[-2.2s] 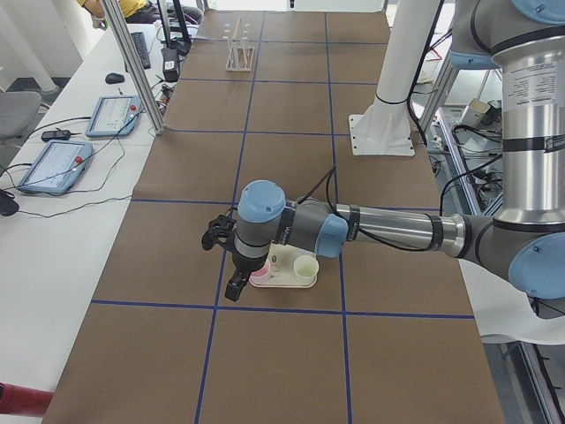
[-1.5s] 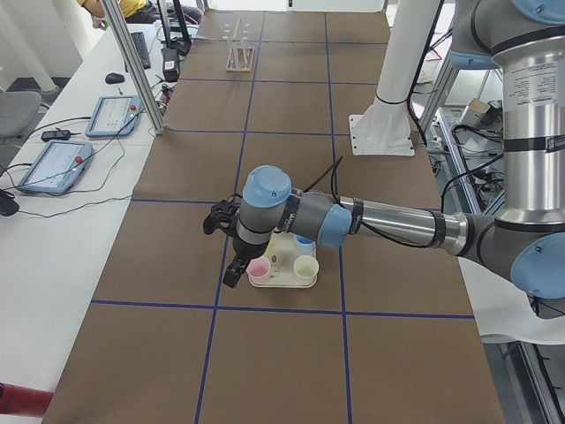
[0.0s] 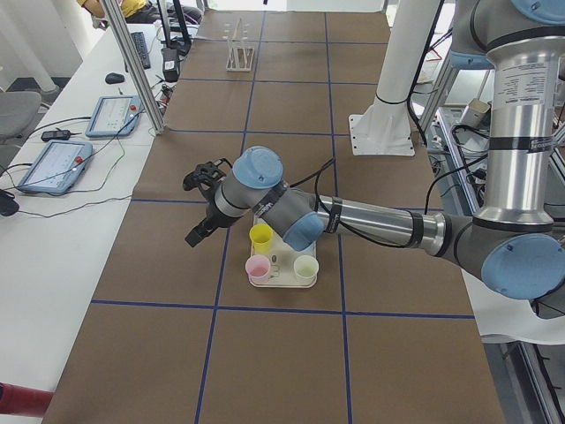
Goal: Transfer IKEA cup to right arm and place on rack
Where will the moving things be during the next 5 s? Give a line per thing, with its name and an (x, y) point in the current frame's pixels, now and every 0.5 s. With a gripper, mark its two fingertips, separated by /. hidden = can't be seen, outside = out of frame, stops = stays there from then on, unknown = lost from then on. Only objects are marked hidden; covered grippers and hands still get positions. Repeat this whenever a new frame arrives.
pink cup: (259, 269) (259, 269) (259, 269) (259, 269) (259, 269) (256, 268) (247, 264) (236, 219) (232, 165) (250, 100) (261, 70)
robot's left gripper: (198, 245)/(222, 226) (222, 269)/(242, 247) (239, 284)/(256, 262) (242, 286)/(257, 265) (249, 278)/(255, 270) (254, 274)/(255, 273) (245, 272)/(245, 272) (224, 236)/(224, 236) (243, 148)/(243, 148) (267, 97)/(267, 97) (281, 73)/(281, 73)
robot's right gripper: (265, 13)/(261, 7) (272, 30)/(267, 25) (275, 33)/(269, 29) (275, 34)/(270, 29) (276, 34)/(270, 29) (275, 34)/(270, 29) (270, 32)/(264, 27) (261, 37)/(250, 32) (266, 53)/(251, 48) (273, 67)/(256, 64) (280, 76)/(264, 73)

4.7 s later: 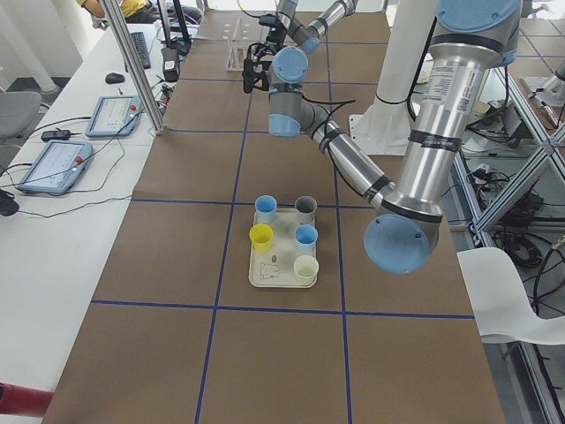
pink cup: (259, 72) (264, 69) (269, 67) (272, 67) (274, 68) (276, 69) (276, 69) (276, 69) (276, 68) (259, 66) hidden
robot's left gripper: (273, 85)/(273, 85) (284, 70)/(284, 70) (279, 72)/(279, 72) (277, 76)/(277, 76) (281, 79)/(281, 79) (282, 81)/(282, 80) (282, 81)/(282, 81) (282, 81)/(281, 76) (277, 90)/(276, 69) (267, 122)/(271, 98) (251, 173)/(263, 152)
robot's right gripper: (275, 71)/(258, 68) (286, 78)/(267, 76) (290, 80)/(270, 78) (292, 77)/(272, 75) (292, 77)/(272, 75) (292, 77)/(272, 75) (290, 79)/(275, 78) (291, 80)/(277, 80) (292, 81)/(278, 81) (272, 79)/(260, 76) (244, 56)/(233, 48)

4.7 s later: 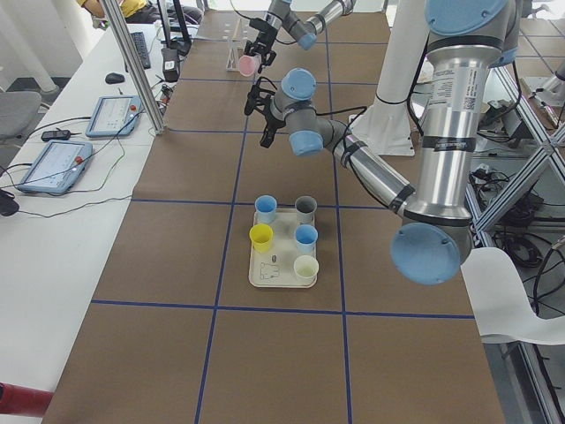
pink cup: (249, 64) hidden hidden hidden (219, 16) (222, 21) (226, 26) (226, 32) (227, 36) stops
robot's left gripper: (263, 143)/(270, 120) (242, 194)/(258, 173) (240, 207)/(257, 186) (240, 207)/(257, 186) (240, 207)/(257, 186) (240, 207)/(257, 186) (240, 207)/(257, 186) (240, 208)/(257, 186) (239, 208)/(257, 187) (239, 210)/(256, 189) (233, 219)/(249, 198)
robot's right gripper: (258, 73)/(247, 68) (236, 35)/(226, 26) outside (222, 3)/(211, 2) (223, 12)/(213, 12) (227, 15)/(217, 15) (229, 19)/(219, 19) (230, 22)/(220, 23) (233, 23)/(219, 24) (230, 27)/(215, 24) (239, 40)/(223, 28)

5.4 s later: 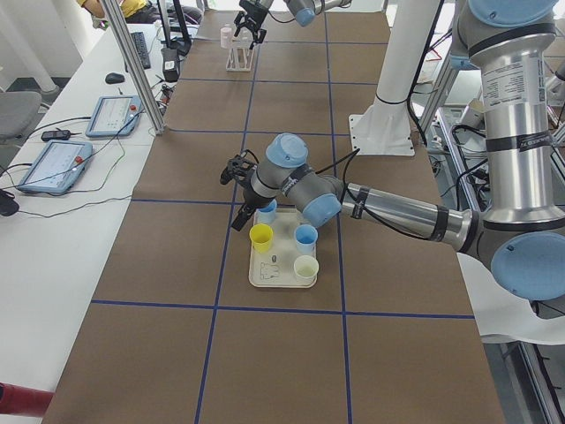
yellow cup: (261, 238) (261, 238) (261, 237) (261, 236) (261, 234) (259, 218) (253, 165) (252, 123) (263, 104) (273, 85) (279, 77)
robot's left gripper: (235, 227)/(250, 205) (240, 243)/(252, 221) (249, 251)/(259, 229) (252, 252)/(258, 236) (255, 242)/(255, 241) (252, 233)/(253, 233) (246, 193)/(246, 192) (254, 119)/(254, 119) (271, 90)/(271, 90) (281, 88)/(281, 88) (285, 89)/(285, 89)
robot's right gripper: (250, 49)/(236, 37) (260, 59)/(246, 50) (260, 60)/(246, 50) (260, 60)/(247, 51) (261, 61)/(247, 51) (263, 64)/(249, 55) (270, 76)/(254, 68) (284, 90)/(266, 84) (296, 96)/(277, 90) stops

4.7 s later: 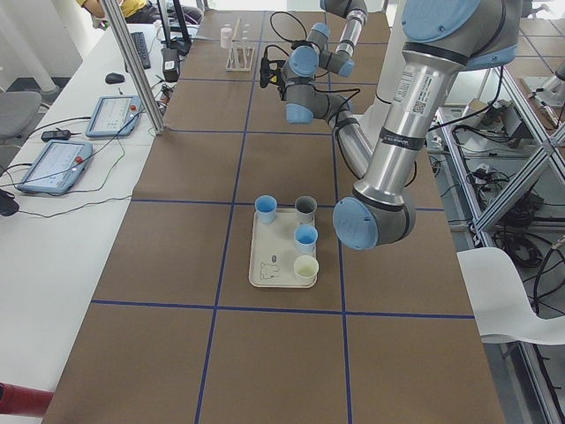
yellow cup: (278, 77) (280, 78) (281, 79) (282, 80) (281, 80) (281, 80) (281, 81) (282, 81) (282, 81) (276, 80) (267, 78)
robot's left gripper: (282, 88)/(282, 88) (287, 91)/(287, 91) (288, 95)/(288, 94) (286, 92)/(286, 92) (284, 91)/(284, 91) (283, 95)/(283, 95) (284, 96)/(284, 95) (285, 95)/(285, 95) (285, 95)/(285, 95) (283, 96)/(284, 87) (268, 123)/(273, 99)
robot's right gripper: (299, 96)/(279, 89) (298, 95)/(278, 88) (297, 95)/(278, 88) (298, 95)/(279, 89) (300, 97)/(280, 90) (300, 97)/(281, 90) (300, 96)/(281, 89) (299, 95)/(280, 89) (297, 95)/(281, 89) (294, 92)/(280, 87) (276, 92)/(264, 85)

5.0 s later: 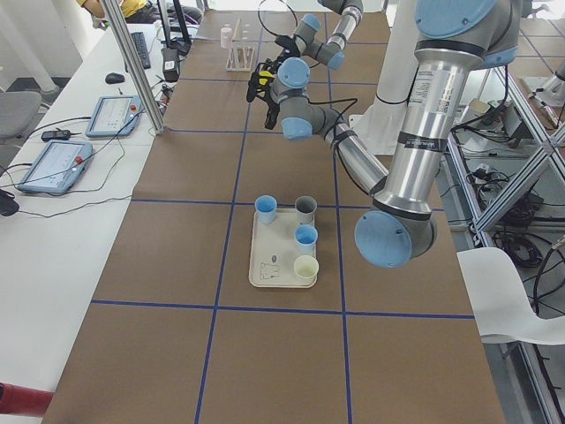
yellow cup: (267, 78) (250, 54) (233, 30) (224, 16) (224, 11) (221, 8) (220, 8) (217, 11) (212, 15) (217, 24) (221, 28)
robot's left gripper: (268, 122)/(274, 99) (248, 169)/(262, 149) (235, 215)/(255, 195) (237, 222)/(258, 201) stops
robot's right gripper: (276, 92)/(264, 85) (253, 70)/(242, 62) (237, 34)/(225, 25) (225, 9)/(214, 6) (229, 8)/(219, 7) (225, 2)/(216, 2) (225, 5)/(216, 6) (225, 6)/(216, 7) (217, 11)/(207, 11) (222, 21)/(212, 21) (227, 24)/(217, 24)

